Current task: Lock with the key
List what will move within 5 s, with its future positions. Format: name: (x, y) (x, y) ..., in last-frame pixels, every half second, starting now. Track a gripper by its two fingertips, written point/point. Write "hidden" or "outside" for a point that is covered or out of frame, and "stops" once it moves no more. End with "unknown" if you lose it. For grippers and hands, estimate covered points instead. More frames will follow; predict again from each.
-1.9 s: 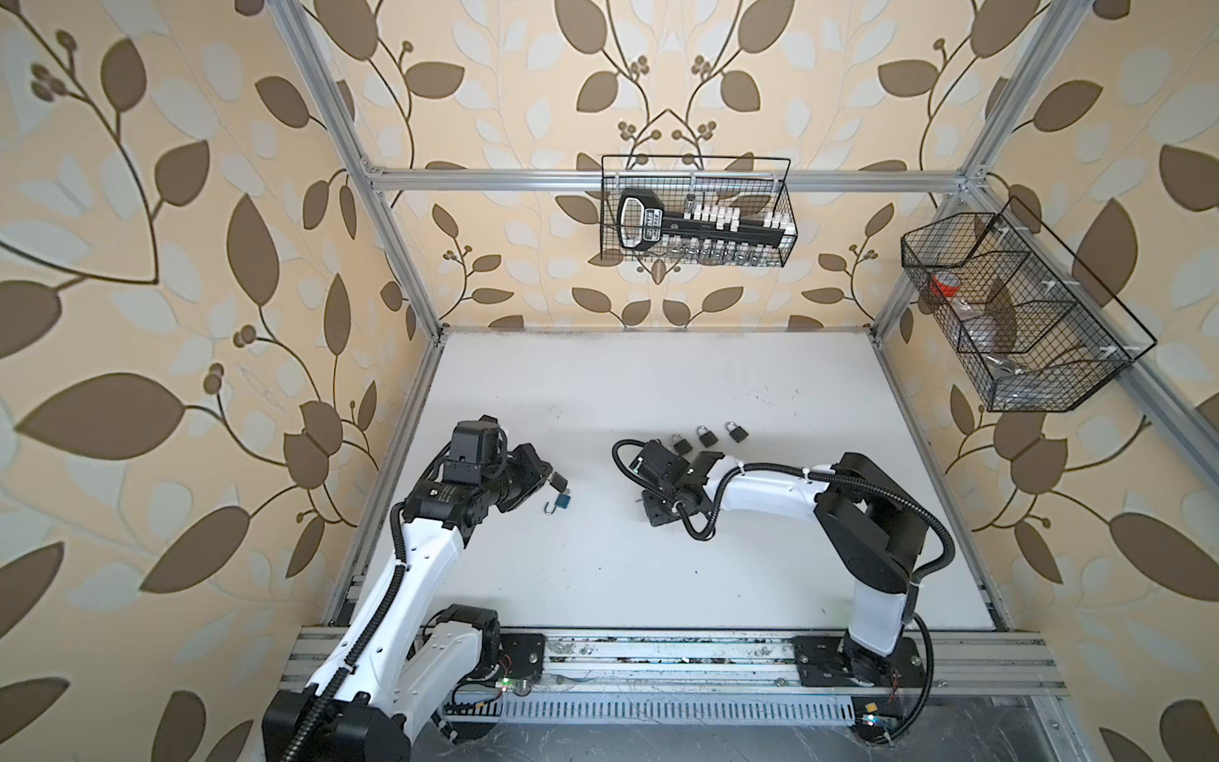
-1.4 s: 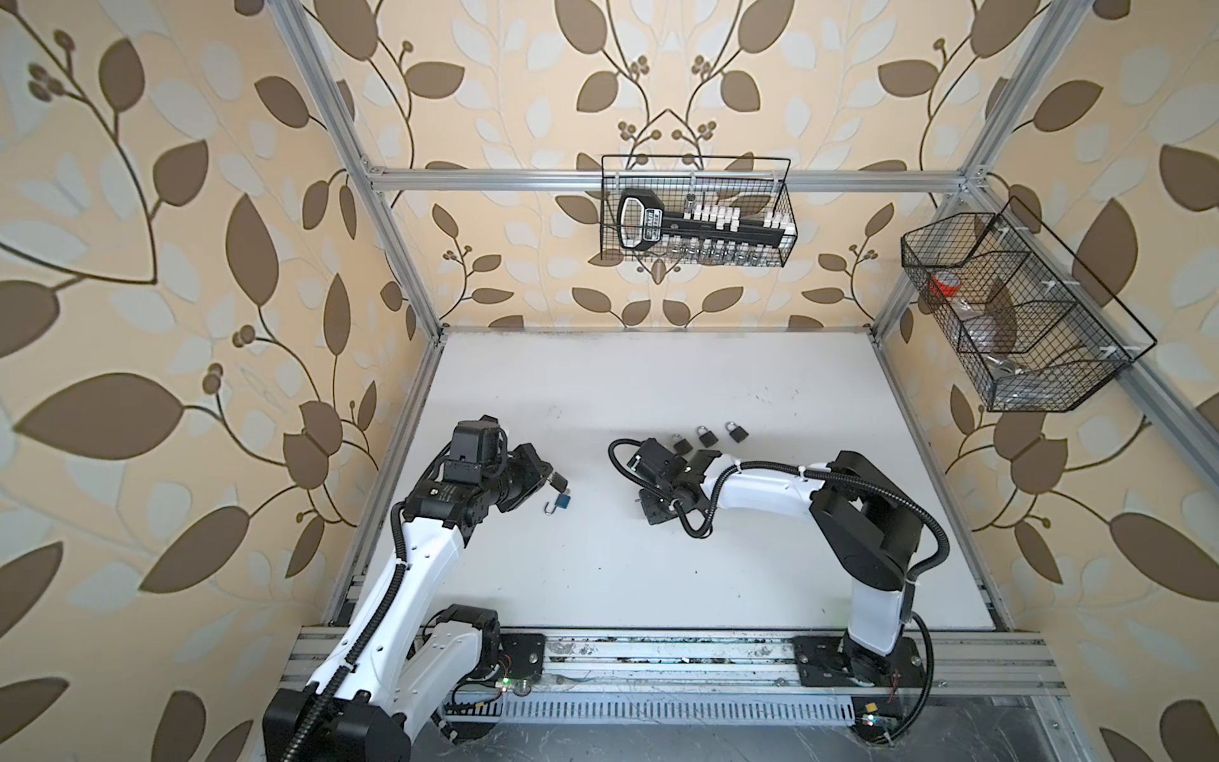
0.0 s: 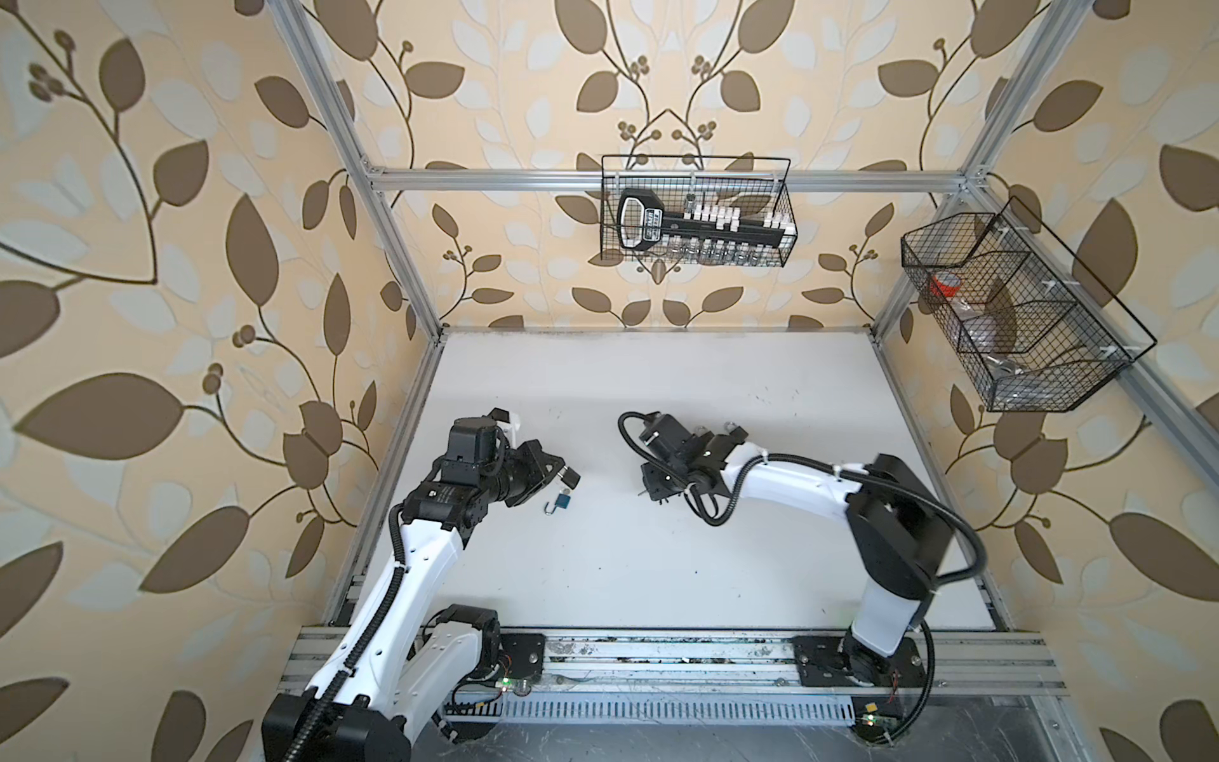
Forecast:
black padlock: (570, 476) (620, 471) (645, 468) (648, 465) (649, 465) (649, 465) (660, 459) (676, 455) (674, 459) (667, 456) (658, 454)
robot's left gripper: (561, 463)/(563, 462) (618, 456)/(619, 456) (641, 455)/(643, 454) (643, 451)/(645, 451) (645, 451)/(647, 450) (646, 452)/(648, 451) (639, 454)/(656, 449) (599, 444)/(642, 438) (547, 466)/(584, 442) (525, 471)/(551, 439) (516, 482)/(541, 447)
robot's right gripper: (646, 481)/(666, 474) (650, 464)/(672, 446) (641, 480)/(665, 459) (641, 484)/(658, 467) (641, 484)/(658, 467) (642, 478)/(654, 466) (650, 476)/(660, 466) (675, 456)/(686, 447) (667, 477)/(675, 466) (667, 465)/(674, 455) (656, 460)/(663, 450)

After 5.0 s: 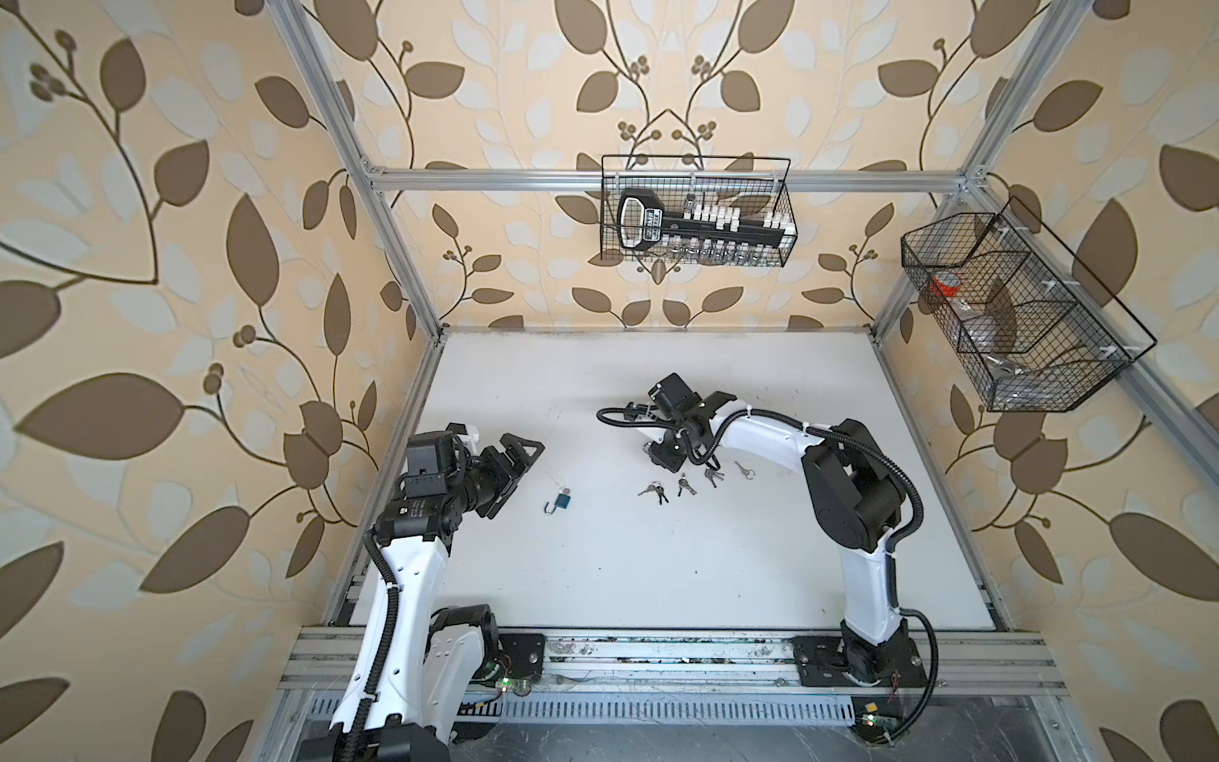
robot's left gripper: (516, 483)/(542, 447) (511, 475)/(538, 440) (508, 474)/(537, 439) (464, 467)/(508, 434) (469, 469)/(508, 434) (494, 468)/(514, 427) (498, 463)/(517, 422) stops
robot's right gripper: (656, 460)/(662, 450) (659, 462)/(666, 452) (655, 461)/(666, 446) (613, 446)/(629, 432) (558, 509)/(564, 489) (560, 512)/(556, 492) (554, 516)/(551, 496) (569, 517)/(565, 498) (567, 515)/(563, 497) (565, 512)/(563, 499) (573, 513)/(572, 503)

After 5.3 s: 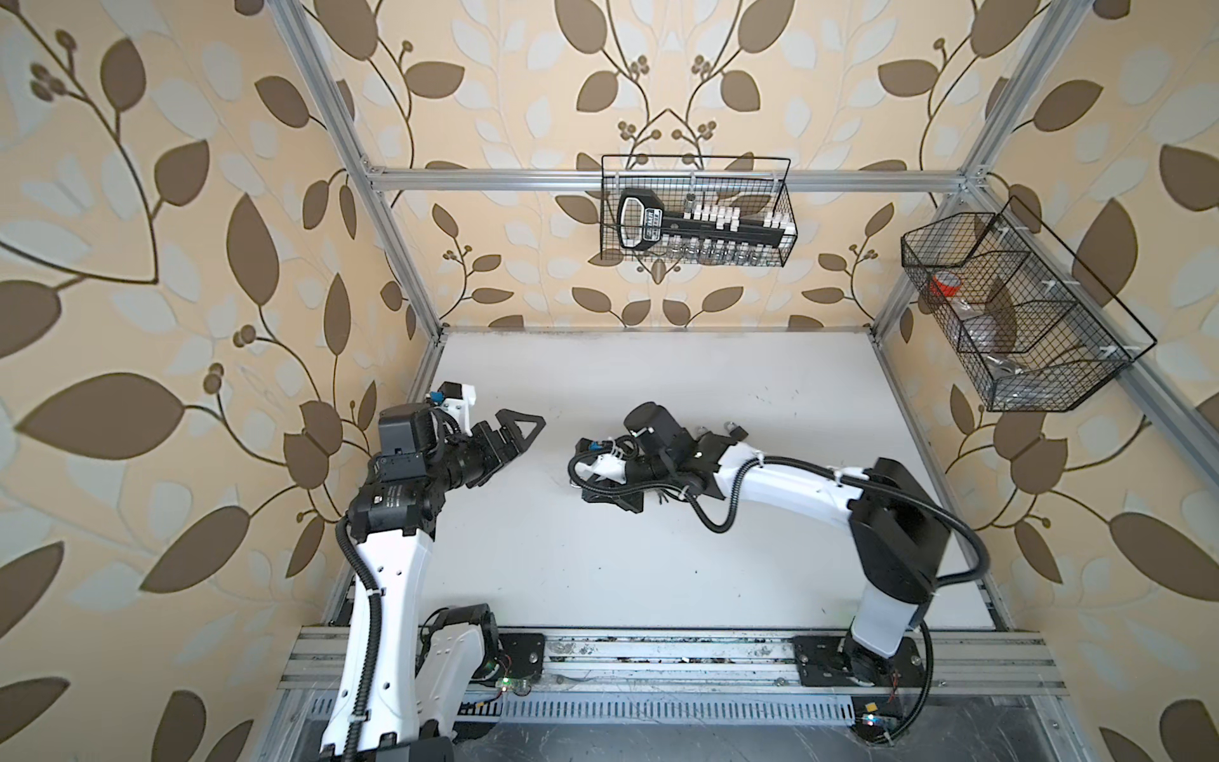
blue padlock: (589, 493) (636, 486) (659, 480) (662, 481) (679, 467) (685, 459) (677, 466) (673, 478) (681, 470) stops
robot's left gripper: (514, 447)/(544, 422) (597, 446)/(625, 444) (628, 453)/(656, 458) (628, 456)/(652, 460) (612, 431)/(639, 438) (638, 429)/(661, 438) (646, 427)/(667, 436) (668, 438)/(683, 448) (672, 449)/(682, 456) stops
robot's right gripper: (587, 498)/(588, 487) (637, 496)/(640, 485) (659, 492)/(663, 480) (664, 493)/(667, 482) (679, 471)/(684, 461) (686, 469)/(689, 461) (678, 480)/(678, 473) (681, 491)/(678, 484) (688, 476)/(685, 469) (690, 469)/(688, 462) (693, 473)/(690, 456)

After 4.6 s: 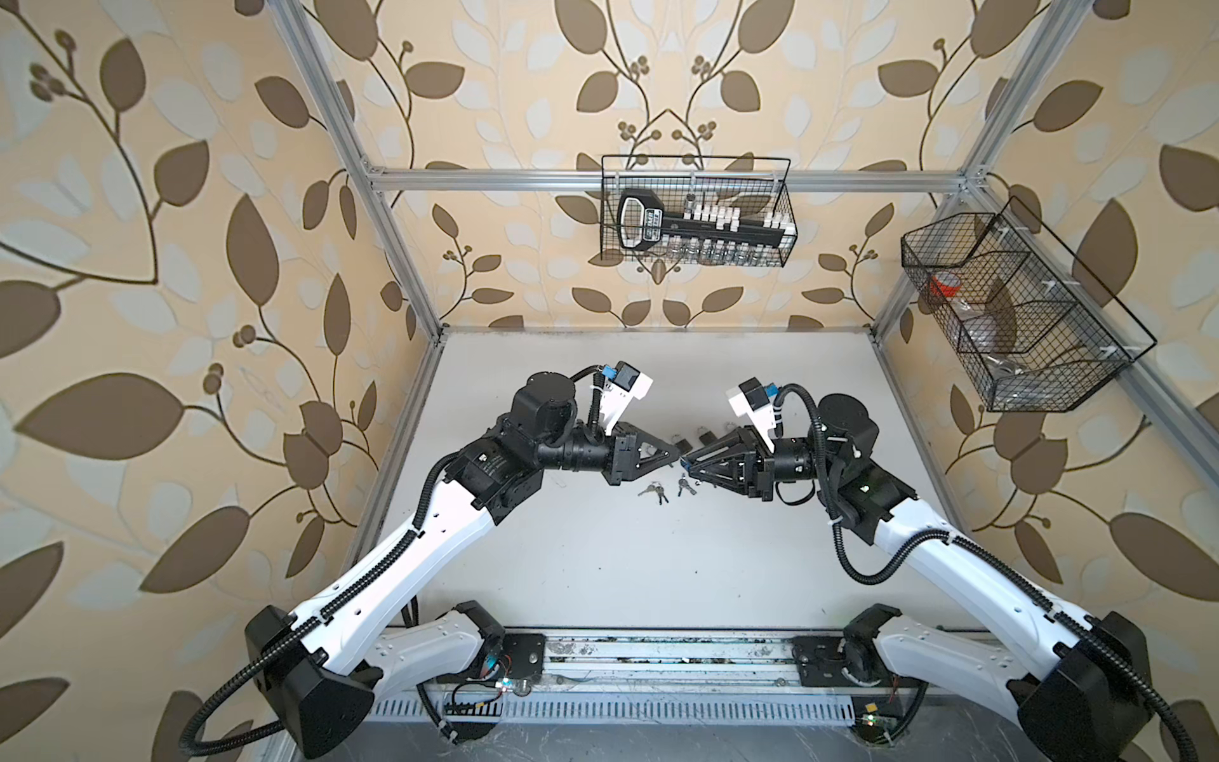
robot's right gripper: (690, 469)/(688, 462) (697, 474)/(694, 453) (698, 462)/(697, 441) (680, 471)/(680, 453) (693, 459)/(693, 438) (680, 468)/(681, 449) (678, 467)/(678, 452) stops

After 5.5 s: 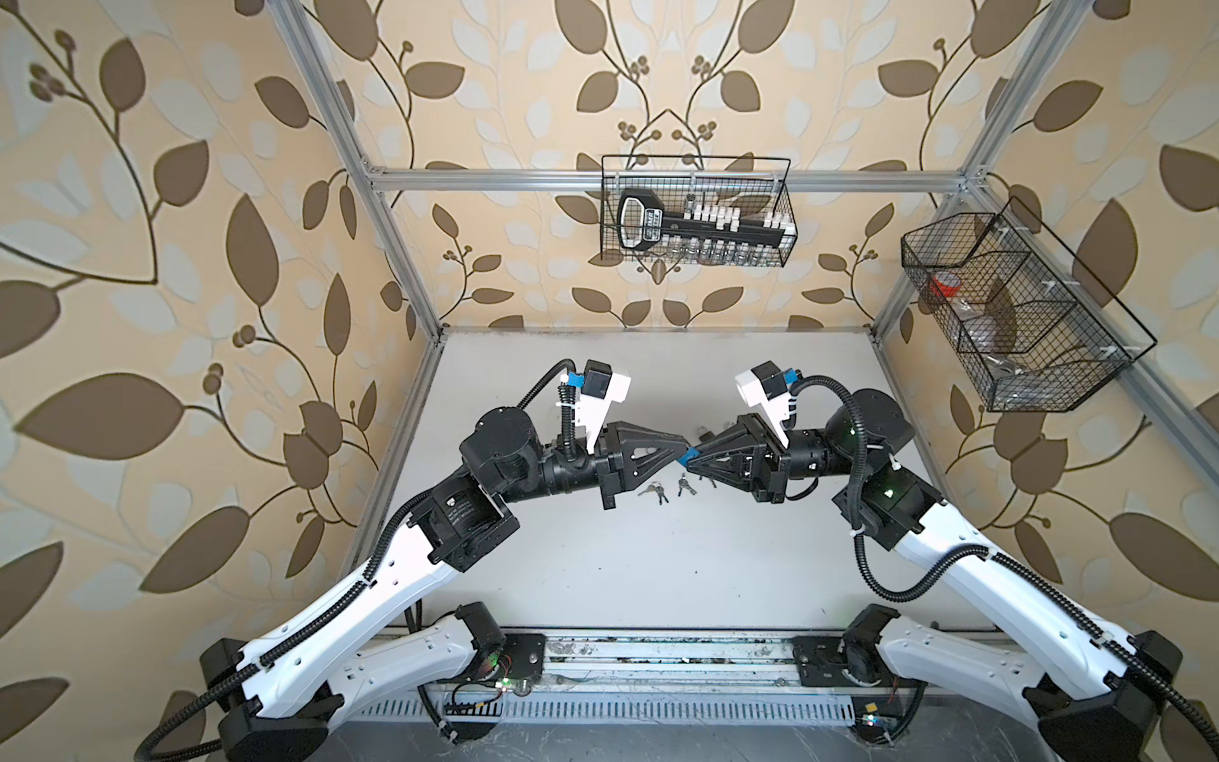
blue padlock: (688, 453) (662, 442) (651, 435) (649, 434) (649, 434) (649, 434) (633, 431) (600, 437) (551, 448) (523, 462) (527, 467)
small silver key: hidden (668, 451) (662, 447) (661, 446) (661, 444) (661, 444) (669, 461) (669, 488) (637, 501) (615, 505) (617, 503)
robot's left gripper: (688, 450)/(689, 452) (656, 442)/(658, 443) (644, 426)/(647, 427) (645, 426)/(647, 427) (646, 426)/(648, 427) (645, 425)/(647, 425) (627, 423)/(629, 424) (597, 429)/(599, 429) (541, 427)/(543, 426) (516, 457)/(518, 455) (521, 460)/(523, 458)
robot's right gripper: (687, 462)/(685, 458) (707, 468)/(712, 442) (662, 475)/(674, 455) (654, 454)/(664, 440) (655, 448)/(660, 442) (659, 446)/(659, 445) (670, 463)/(671, 463) (677, 481)/(677, 481) (626, 506)/(627, 505) stops

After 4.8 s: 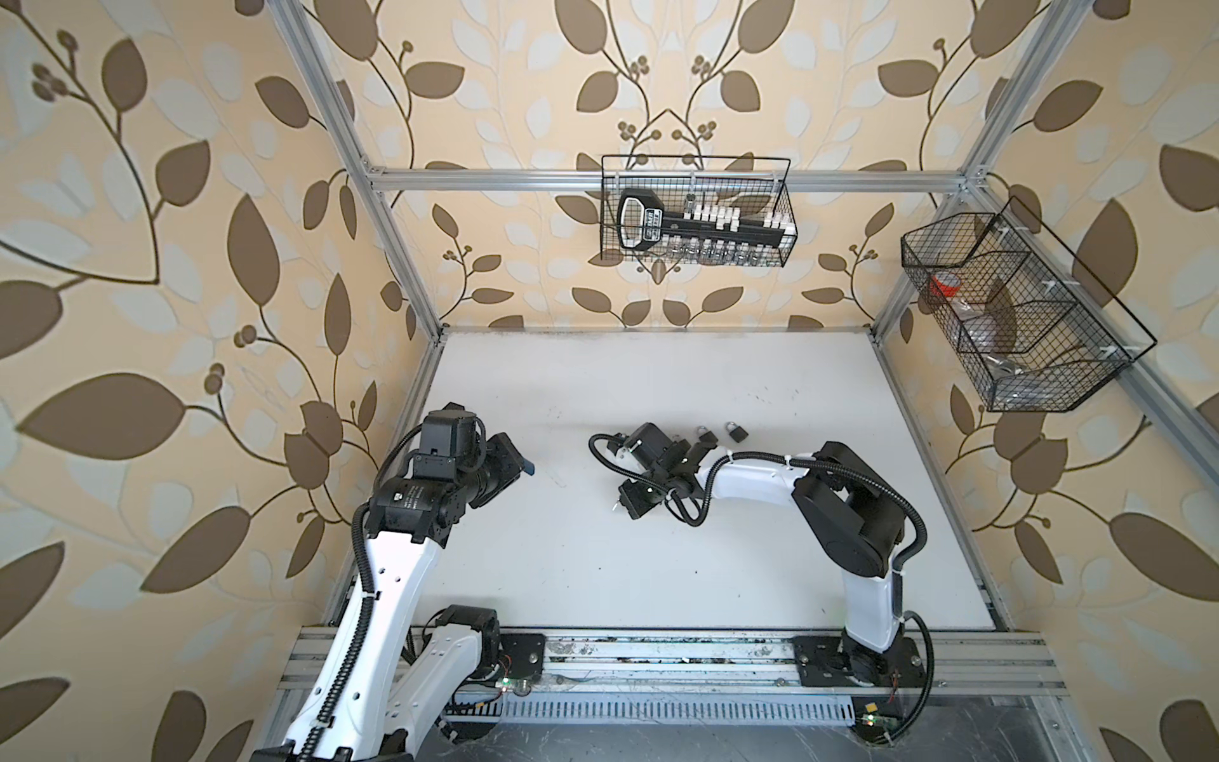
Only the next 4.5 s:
blue padlock: (526, 467) (529, 467) (533, 467) (581, 463) (648, 480) (655, 476) (655, 475) (660, 474) hidden hidden
robot's left gripper: (519, 459)/(521, 458) (524, 460)/(526, 458) (527, 461)/(529, 459) (577, 455)/(579, 454) (645, 470)/(647, 470) (651, 466)/(653, 465) (652, 467)/(654, 466) (651, 465)/(654, 464) (580, 453)/(618, 440) (520, 480)/(552, 448)
robot's right gripper: (623, 501)/(623, 501) (620, 500)/(626, 496) (621, 492)/(629, 487) (657, 458)/(676, 440) (664, 484)/(683, 458) (653, 485)/(669, 463) (648, 481)/(657, 466) (649, 479)/(655, 469) (658, 478)/(665, 470) (630, 466)/(638, 460)

